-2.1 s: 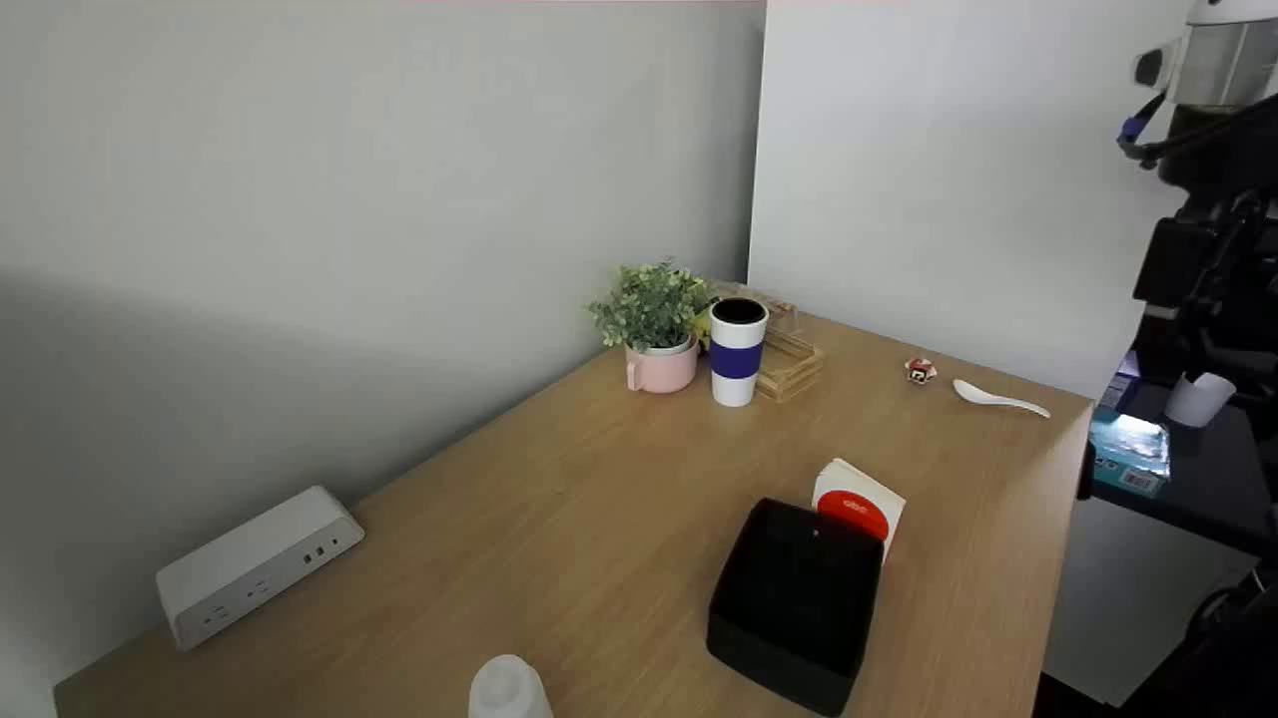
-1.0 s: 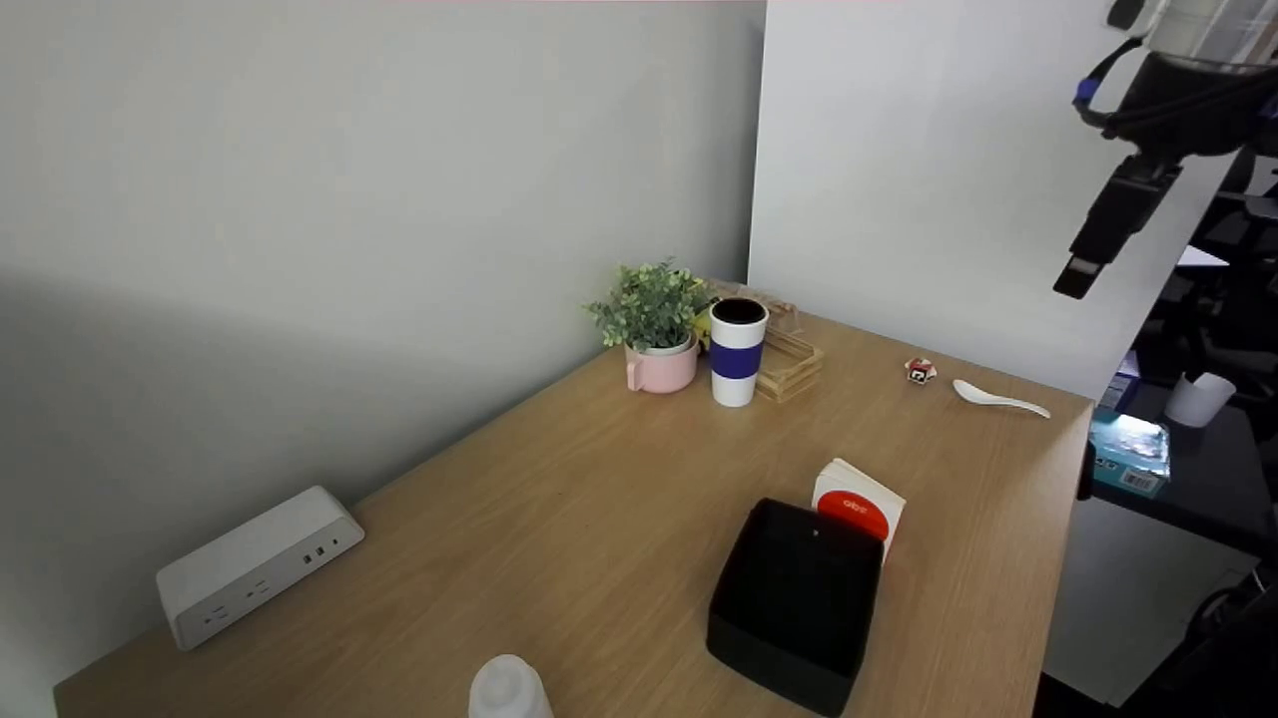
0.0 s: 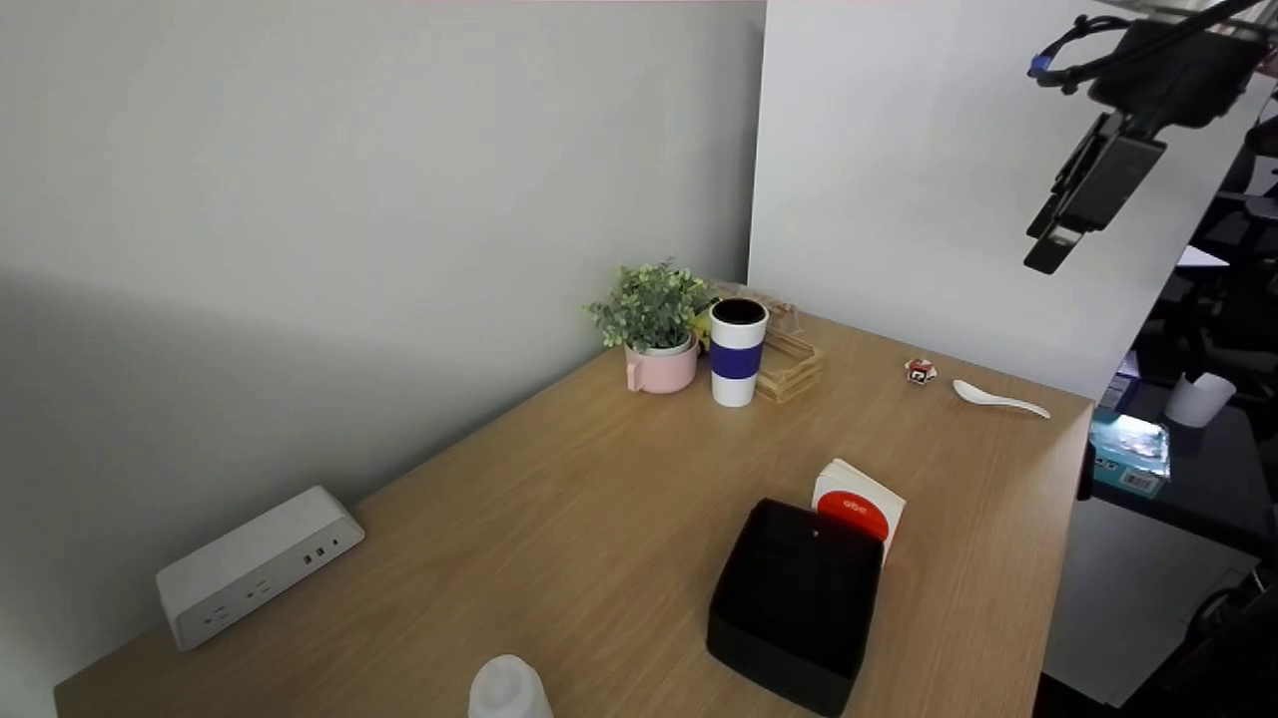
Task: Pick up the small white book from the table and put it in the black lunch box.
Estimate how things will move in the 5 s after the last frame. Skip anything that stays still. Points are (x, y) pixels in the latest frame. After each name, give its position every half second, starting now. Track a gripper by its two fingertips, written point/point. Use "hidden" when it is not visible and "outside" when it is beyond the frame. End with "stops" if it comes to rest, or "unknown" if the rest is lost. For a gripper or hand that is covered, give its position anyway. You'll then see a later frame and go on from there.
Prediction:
gripper: (1037, 238)/(1037, 267) (993, 271)/(981, 302) (934, 318)/(928, 352) (927, 319)/(922, 353) (890, 359)/(890, 394) (868, 409)/(865, 448) (868, 442)/(839, 478) (886, 443)/(838, 480) (894, 432)/(844, 468) (870, 422)/(842, 463) (847, 438)/(829, 480)

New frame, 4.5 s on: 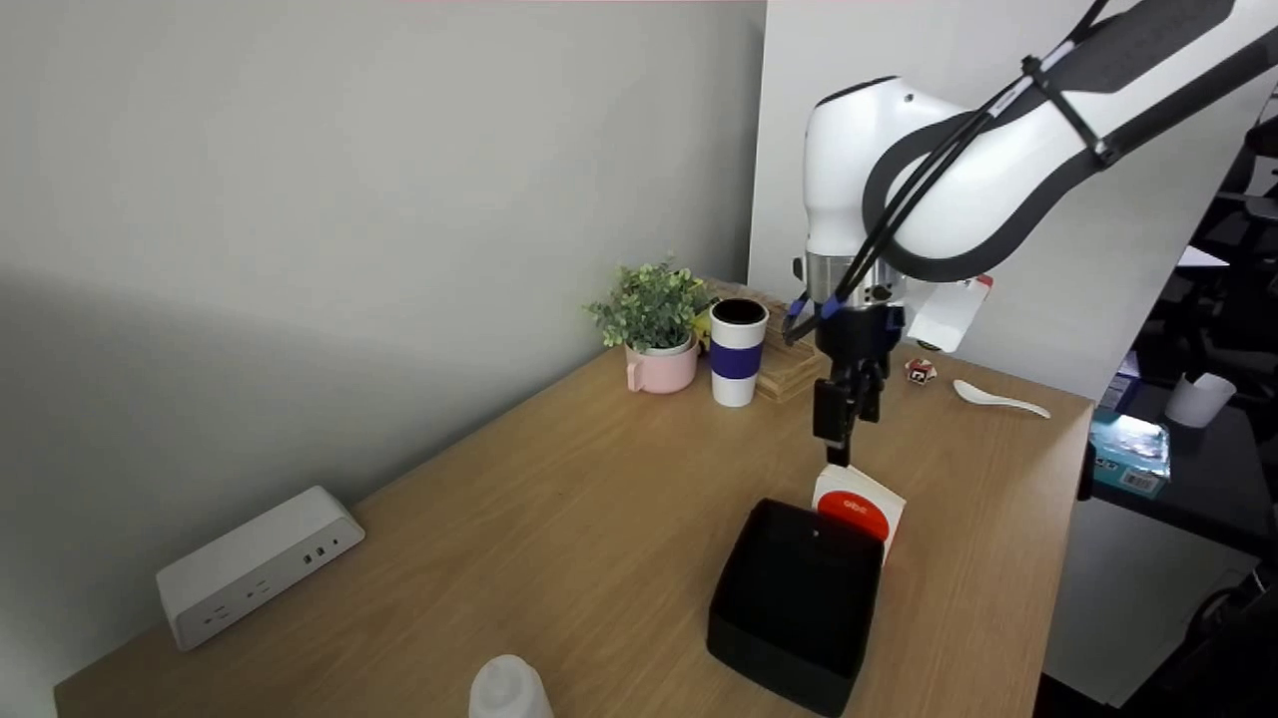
gripper: (867, 423)/(840, 464) (847, 438)/(829, 480) (848, 443)/(823, 483) (857, 460)/(819, 495) (872, 463)/(831, 498) (919, 469)/(906, 519) (921, 460)/(931, 514) (911, 464)/(932, 517) (895, 470)/(919, 524) (849, 472)/(866, 519) (853, 493)/(860, 515)

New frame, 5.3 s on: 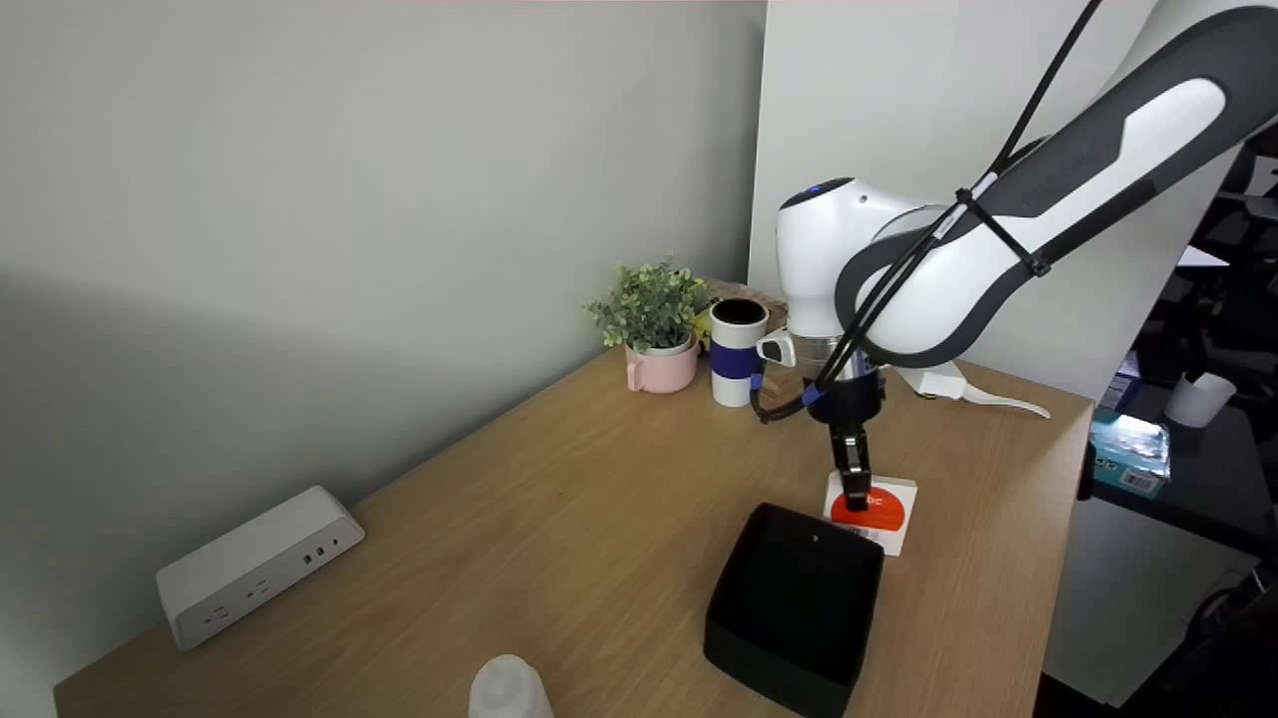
small white book with red circle: (869, 513) (872, 507) (875, 502) (883, 496) (898, 485) (910, 469) (929, 461) (949, 468) (969, 475) (962, 477) (917, 488)
gripper: (856, 503)/(858, 510) (856, 505)/(857, 512) (859, 497)/(858, 505) (873, 478)/(870, 486) (887, 470)/(883, 479) (899, 452)/(894, 462) (919, 447)/(914, 457) (948, 462)/(944, 474) (963, 468)/(962, 481) (963, 467)/(963, 480) (906, 471)/(908, 484)

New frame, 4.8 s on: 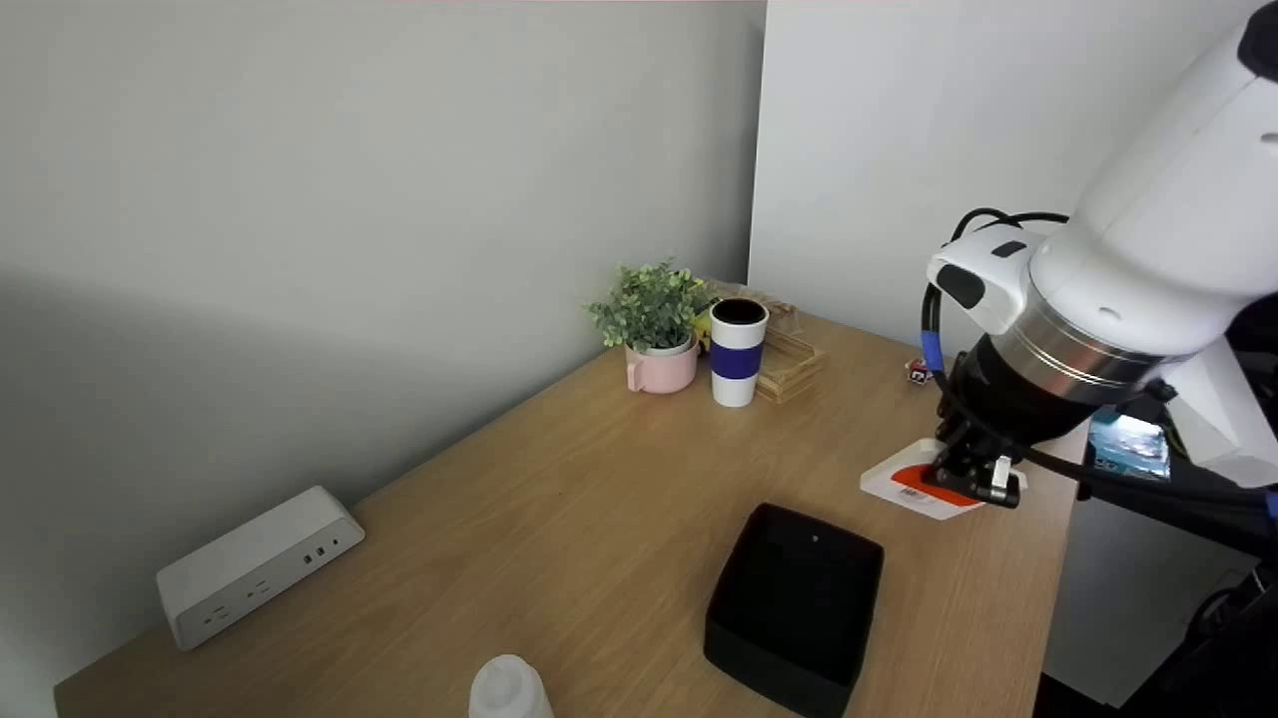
small white book with red circle: (940, 479) (881, 501) (822, 551) (807, 553) (809, 556) (826, 524) (888, 538) (970, 579) (971, 555) (912, 496) (859, 472)
gripper: (932, 467)/(933, 481) (874, 488)/(877, 501) (814, 535)/(816, 548) (804, 531)/(803, 542) (805, 534)/(803, 545) (814, 507)/(810, 516) (864, 500)/(858, 508) (958, 559)/(955, 572) (948, 528)/(945, 540) (892, 457)/(887, 467) (842, 447)/(837, 456)

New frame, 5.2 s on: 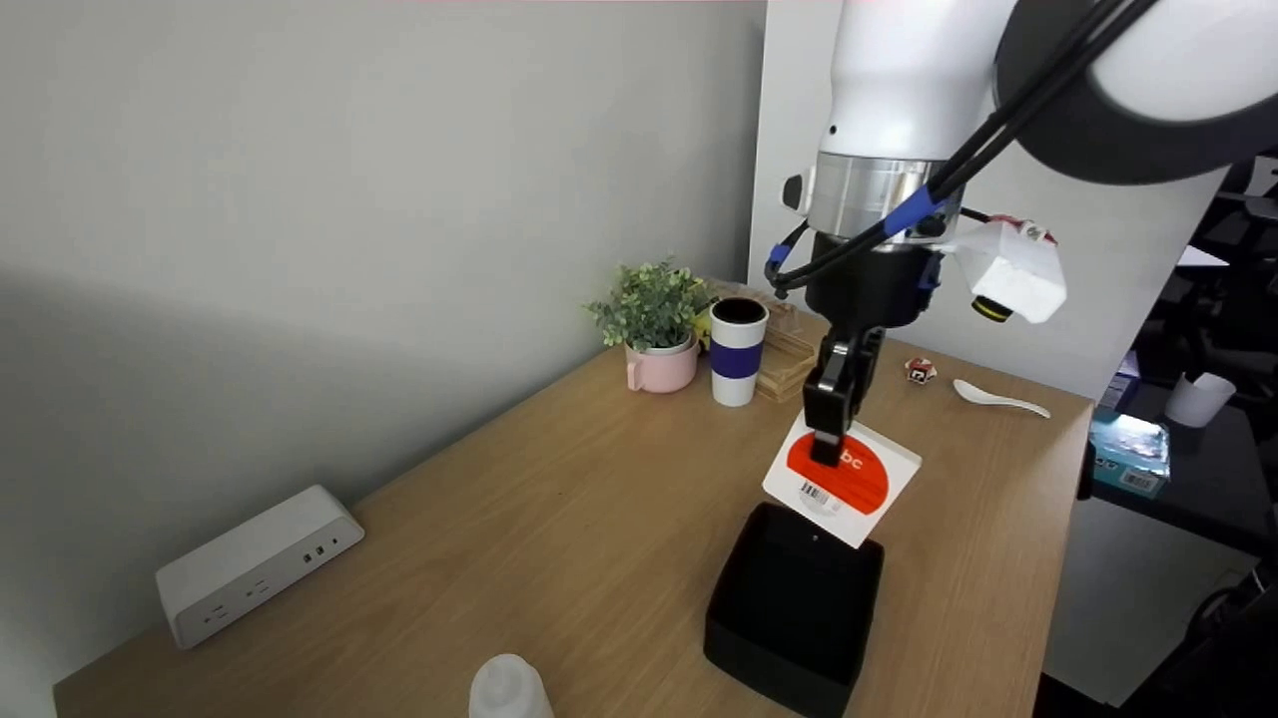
small white book with red circle: (841, 475) (822, 488) (813, 500) (808, 513) (813, 526) (827, 545) (841, 556) (841, 551) (841, 541) (847, 539) (853, 540)
gripper: (828, 453)/(824, 461) (811, 467)/(806, 474) (802, 480)/(797, 486) (799, 491)/(794, 497) (802, 501)/(797, 506) (818, 521)/(813, 526) (831, 533)/(826, 539) (833, 529)/(828, 534) (835, 515)/(829, 519) (836, 515)/(831, 519) (851, 518)/(845, 522)

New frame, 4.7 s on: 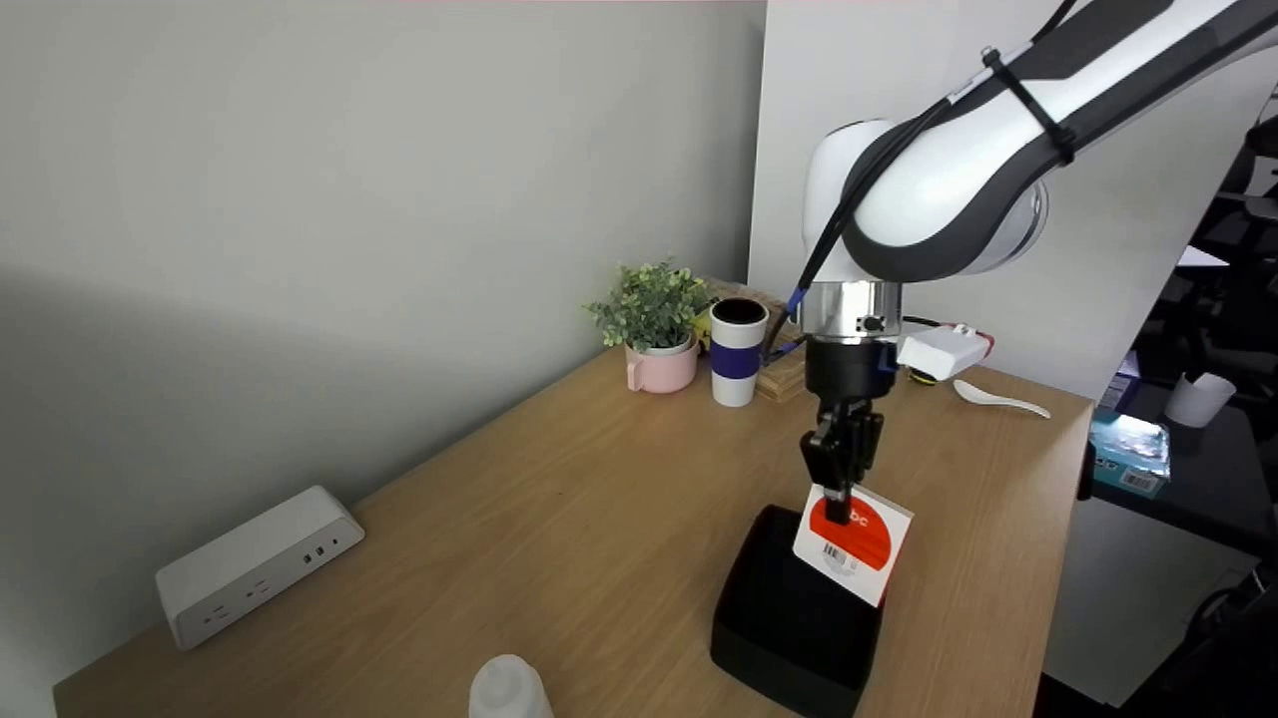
gripper: (844, 518)/(838, 522) (852, 515)/(847, 519) (847, 515)/(841, 520) (840, 517)/(834, 521) (837, 518)/(831, 522) (832, 517)/(827, 520) (833, 517)/(828, 520) (834, 518)/(829, 521) (840, 523)/(831, 527) (845, 515)/(811, 529) (846, 504)/(801, 520)

